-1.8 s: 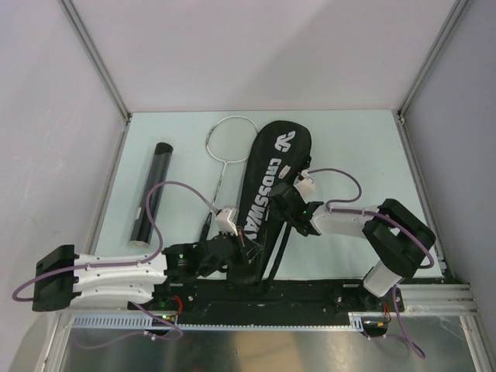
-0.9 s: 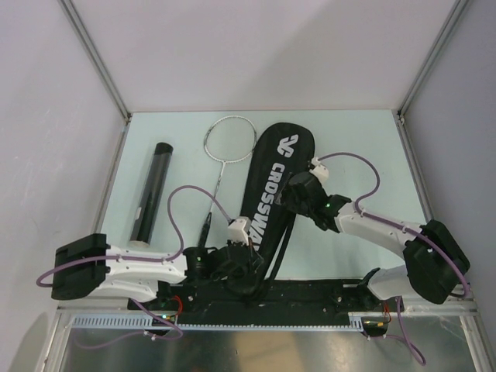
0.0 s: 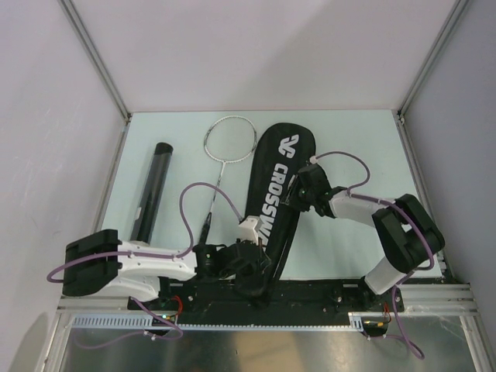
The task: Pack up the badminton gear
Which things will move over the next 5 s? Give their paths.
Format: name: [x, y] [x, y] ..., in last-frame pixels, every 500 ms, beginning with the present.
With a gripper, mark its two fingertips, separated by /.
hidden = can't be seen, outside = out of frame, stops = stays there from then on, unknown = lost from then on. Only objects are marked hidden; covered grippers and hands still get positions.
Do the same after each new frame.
white badminton racket: [219, 184] [219, 184] [219, 184] [219, 184] [219, 184] [224, 182] [237, 177] [250, 172] [265, 163] [274, 155] [297, 153]
robot's left gripper: [270, 261]/[270, 261] [275, 252]/[275, 252] [259, 234]/[274, 236] [198, 220]/[217, 218] [192, 233]/[212, 231] [206, 228]/[209, 228] [216, 227]/[218, 227] [232, 224]/[234, 224] [249, 218]/[251, 218] [255, 214]/[256, 214] [245, 210]/[262, 213]
robot's right gripper: [282, 201]/[287, 203] [291, 191]/[294, 192] [296, 192]/[296, 192] [295, 192]/[295, 192] [293, 193]/[293, 193] [291, 194]/[291, 194] [286, 196]/[287, 196] [288, 189]/[302, 197] [265, 189]/[277, 195] [255, 201]/[258, 203] [273, 197]/[273, 197]

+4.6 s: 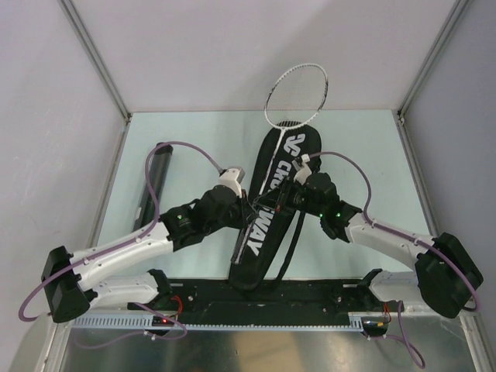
white badminton racket: [275, 154] [303, 153] [342, 179] [346, 195] [337, 202] [330, 215] [318, 222] [308, 222] [297, 219] [290, 208] [288, 194]
black Crossway racket bag: [274, 197] [275, 197] [275, 197] [275, 197] [275, 191] [277, 182] [280, 182] [284, 184] [283, 190] [282, 196] [281, 197]
robot's left gripper: [255, 214]/[256, 214] [243, 209]/[260, 213] [252, 223]/[270, 231] [269, 231]/[284, 240] [274, 226]/[274, 226] [274, 199]/[274, 199] [280, 197]/[280, 197] [285, 196]/[285, 196] [281, 208]/[281, 208] [274, 219]/[274, 219] [273, 221]/[273, 221]
robot's right gripper: [256, 201]/[257, 201] [280, 197]/[280, 197] [317, 222]/[318, 222] [326, 238]/[326, 238] [321, 244]/[321, 244] [319, 256]/[319, 256] [312, 261]/[312, 261] [306, 261]/[306, 261] [295, 262]/[295, 262] [290, 243]/[290, 243] [277, 225]/[277, 225]

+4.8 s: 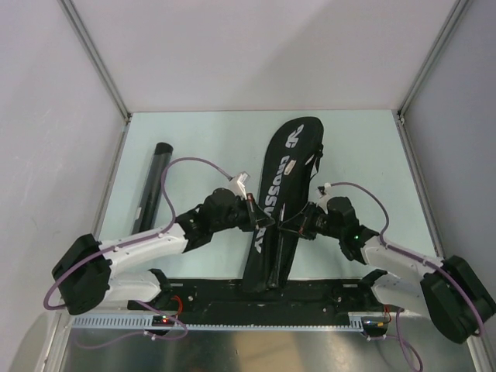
white badminton racket: [288, 194] hidden hidden hidden hidden hidden hidden hidden hidden [260, 205] hidden
black Crossway racket bag: [284, 198] [275, 195] [266, 201] [263, 208] [261, 208] [273, 201] [286, 185] [282, 169] [273, 184] [268, 206] [263, 210]
robot's left gripper: [274, 221]/[274, 221] [269, 219]/[269, 219] [267, 228]/[267, 228] [261, 234]/[270, 233] [236, 224]/[248, 222] [206, 214]/[221, 210] [187, 199]/[206, 191] [162, 184]/[179, 171] [158, 180]/[174, 165] [162, 190]/[174, 172] [170, 215]/[179, 199]
robot's right gripper: [281, 226]/[281, 226] [271, 222]/[271, 222] [269, 218]/[281, 222] [289, 206]/[304, 213] [273, 208]/[286, 213] [279, 204]/[279, 204] [291, 170]/[291, 170] [287, 166]/[287, 166] [280, 178]/[280, 178] [269, 223]/[269, 223] [268, 230]/[268, 230]

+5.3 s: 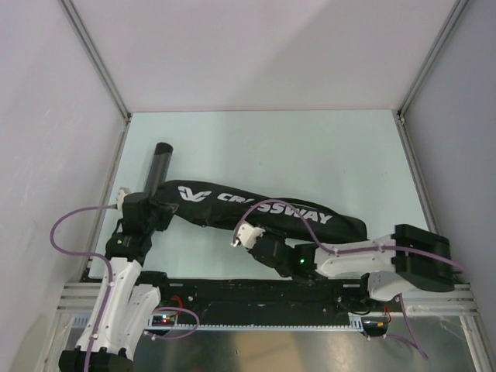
black Crossway racket bag: [260, 212] [260, 213] [261, 219] [264, 221] [265, 221] [266, 222] stops
robot's left gripper: [175, 207]/[175, 207] [177, 207]/[177, 207] [181, 206]/[181, 206] [182, 205]/[182, 205] [186, 206]/[186, 206] [189, 205]/[189, 205] [189, 205]/[189, 205] [190, 204]/[190, 204] stops
robot's right gripper: [262, 233]/[266, 227] [265, 218]/[279, 204] [265, 223]/[275, 214] [239, 218]/[248, 207] [218, 200]/[227, 189] [215, 189]/[218, 186] [219, 201]/[228, 194] [232, 206]/[245, 199] [218, 235]/[229, 231] [211, 225]/[223, 223] [209, 222]/[221, 221]

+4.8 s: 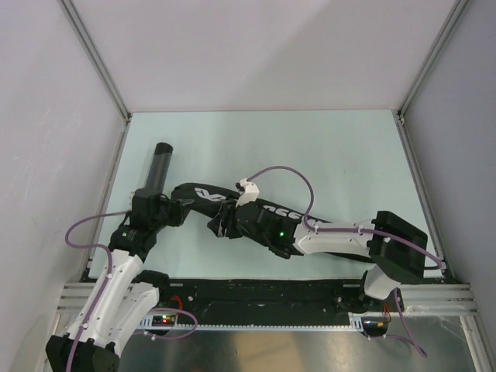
black Crossway racket bag: [270, 221] [269, 219] [269, 218] [268, 218] [268, 212] [264, 201] [265, 192] [268, 187] [271, 182] [263, 186] [262, 187]
robot's left gripper: [192, 202]/[192, 202] [193, 201]/[193, 201] [193, 201]/[193, 201] [192, 202]/[192, 202] [189, 199]/[189, 199] [179, 194]/[179, 194] [179, 185]/[179, 185] [175, 176]/[175, 176] [185, 165]/[185, 165] [177, 170]/[194, 155] [179, 165]/[201, 158]
robot's right gripper: [210, 223]/[222, 222] [208, 220]/[218, 219] [212, 216]/[214, 215] [222, 219]/[222, 219] [260, 223]/[260, 223] [324, 215]/[324, 215] [358, 215]/[358, 215] [370, 218]/[370, 218] [375, 214]/[375, 214] [369, 205]/[383, 219] [315, 203]/[340, 208]

